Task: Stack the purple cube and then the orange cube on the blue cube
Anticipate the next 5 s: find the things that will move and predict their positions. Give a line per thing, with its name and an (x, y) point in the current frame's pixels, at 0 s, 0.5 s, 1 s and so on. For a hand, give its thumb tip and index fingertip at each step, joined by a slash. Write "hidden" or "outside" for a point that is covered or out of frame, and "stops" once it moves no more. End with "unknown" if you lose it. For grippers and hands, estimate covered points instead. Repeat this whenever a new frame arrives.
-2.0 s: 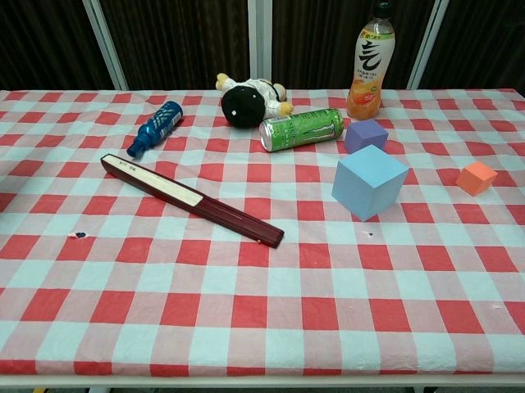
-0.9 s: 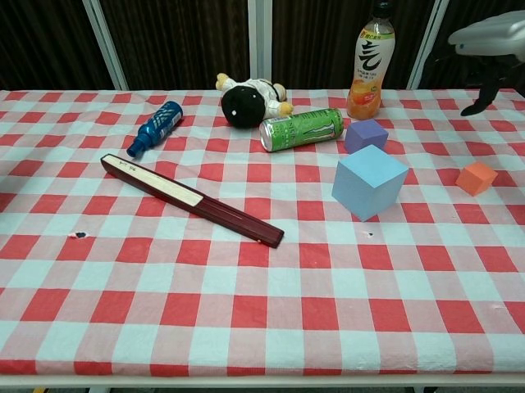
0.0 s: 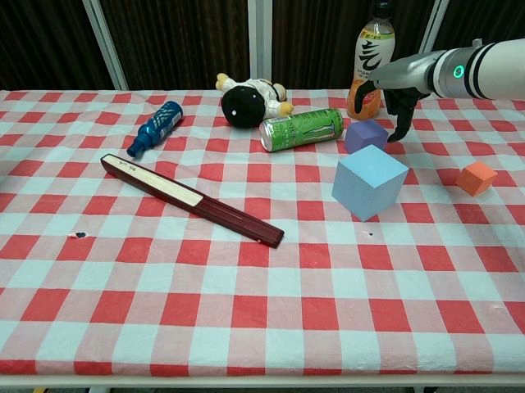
purple cube: (366, 138) (366, 138) (366, 138) (370, 112) (374, 84) (386, 117) (390, 137) (386, 145) (381, 149) stops
robot hand: (389, 140)/(358, 112) (381, 148)/(352, 122) (376, 146)/(354, 122) (381, 120)/(358, 94) (388, 91)/(358, 61) (402, 124)/(367, 97) (405, 143)/(372, 115) (400, 151)/(367, 124) (395, 156)/(363, 129) (398, 156)/(365, 130) (404, 149)/(359, 117)

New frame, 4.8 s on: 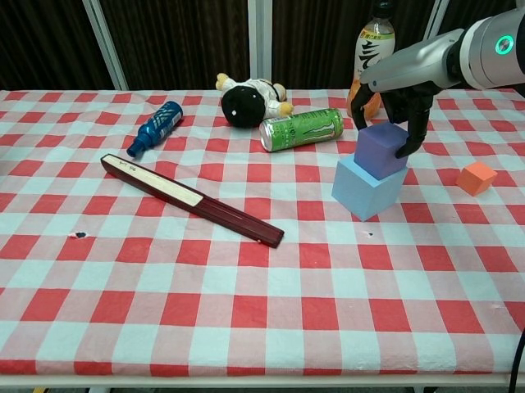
orange cube: (476, 179) (476, 179) (476, 179) (476, 179) (476, 179) (476, 179) (473, 178) (475, 142) (450, 94) (424, 86) (405, 101)
robot hand: (397, 156)/(363, 130) (415, 138)/(354, 97) (476, 150)/(431, 117) (521, 164)/(489, 138) (501, 183)/(466, 156) (489, 188)/(459, 165) (483, 185)/(468, 165) (486, 151)/(470, 128) (462, 103)/(443, 77) (437, 93)/(415, 69) (418, 106)/(394, 85)

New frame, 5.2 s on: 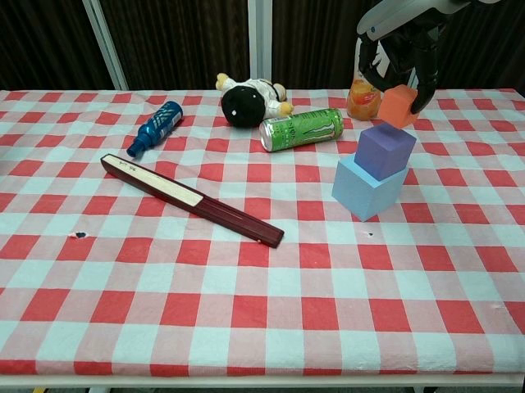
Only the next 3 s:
orange cube: (399, 106) (396, 119) (395, 122) stops
robot hand: (413, 111)/(388, 90) (409, 123)/(386, 102) (407, 126)/(385, 106) (410, 124)/(361, 106) (432, 91)/(375, 66) outside outside

